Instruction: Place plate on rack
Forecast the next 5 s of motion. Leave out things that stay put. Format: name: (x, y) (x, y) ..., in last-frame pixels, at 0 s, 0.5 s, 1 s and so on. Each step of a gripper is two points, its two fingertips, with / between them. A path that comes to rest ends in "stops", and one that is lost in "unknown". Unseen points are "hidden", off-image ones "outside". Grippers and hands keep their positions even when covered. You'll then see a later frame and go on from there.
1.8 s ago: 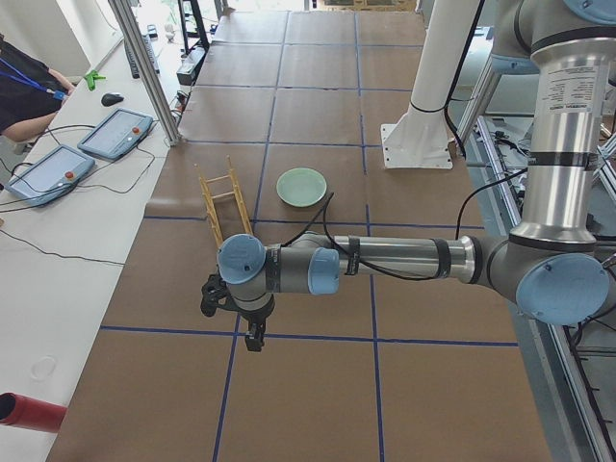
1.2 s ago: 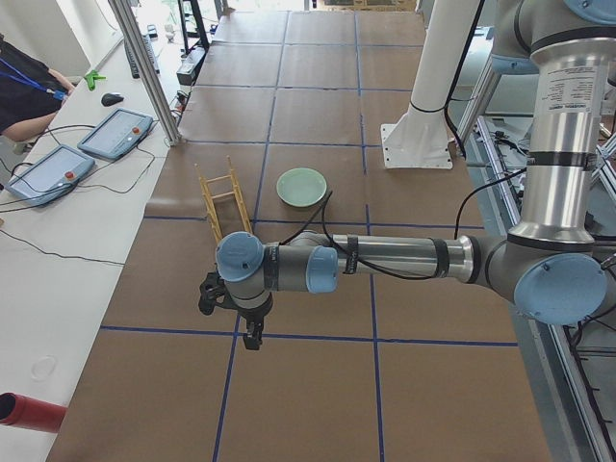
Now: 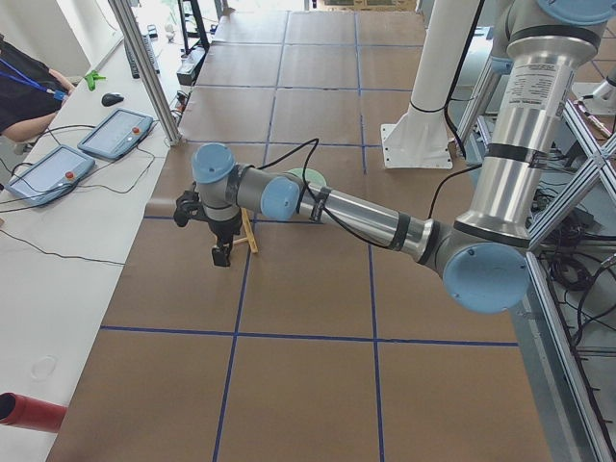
robot's left gripper: (227, 261)/(236, 233) (237, 200)/(245, 177) (263, 167)/(267, 146) (285, 159)/(286, 141) (292, 165)/(292, 149) (304, 173)/(303, 159) (306, 177)/(305, 163) (305, 179)/(305, 166) (305, 178)/(304, 169) (304, 174)/(304, 173) (305, 166)/(305, 166)

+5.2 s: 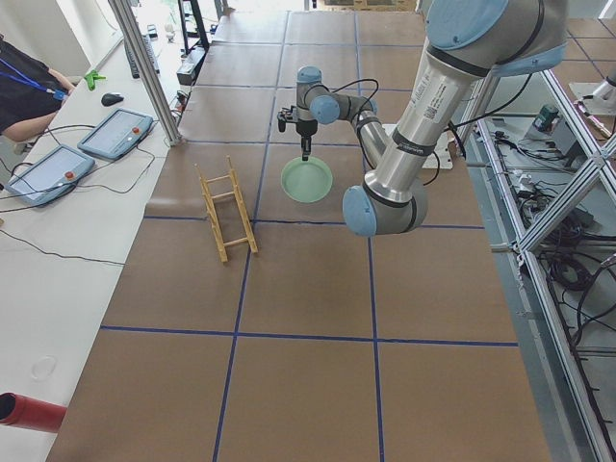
pale green plate: (307, 179) (288, 162) (270, 144) (251, 127) (248, 136) (245, 145) (239, 150) (226, 142) (213, 133) (210, 137) (208, 144)
robot's left gripper: (305, 161)/(305, 161) (292, 152)/(292, 151) (264, 128)/(264, 127) (251, 100)/(251, 99) (247, 96)/(247, 95) (244, 113)/(244, 112) (242, 117)/(241, 116) (228, 106)/(228, 105) (213, 106)/(213, 105) (202, 112)/(202, 111) (207, 117)/(207, 117)

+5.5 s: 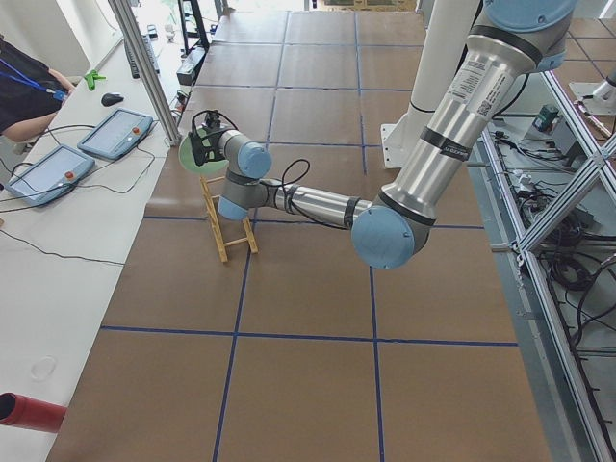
pale green plate: (207, 150) (209, 155) (212, 160) (213, 164) stops
robot's left gripper: (206, 126)/(205, 125) (210, 130)/(210, 129) (211, 137)/(211, 136) (210, 141)/(210, 140) (209, 143)/(209, 142) (210, 150)/(207, 136) (211, 158)/(207, 131) (210, 164)/(209, 136) (209, 182)/(216, 154) (214, 208)/(228, 184) (210, 241)/(227, 220)

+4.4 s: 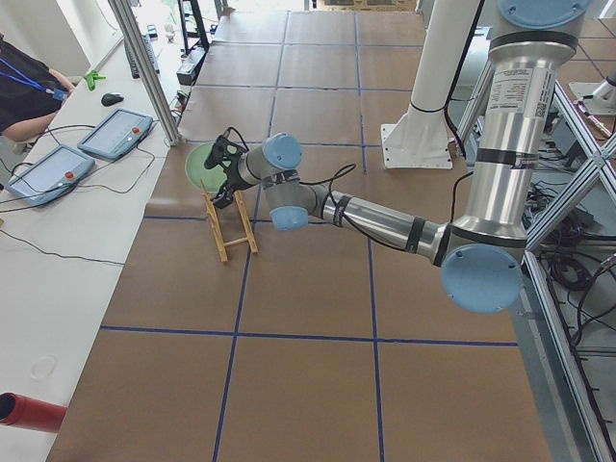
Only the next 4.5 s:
robot's left gripper: (213, 200)/(225, 174) (209, 232)/(226, 210) (222, 267)/(238, 243) (238, 303)/(248, 273) (253, 345)/(260, 311) (258, 345)/(264, 310) (264, 338)/(269, 303) stops

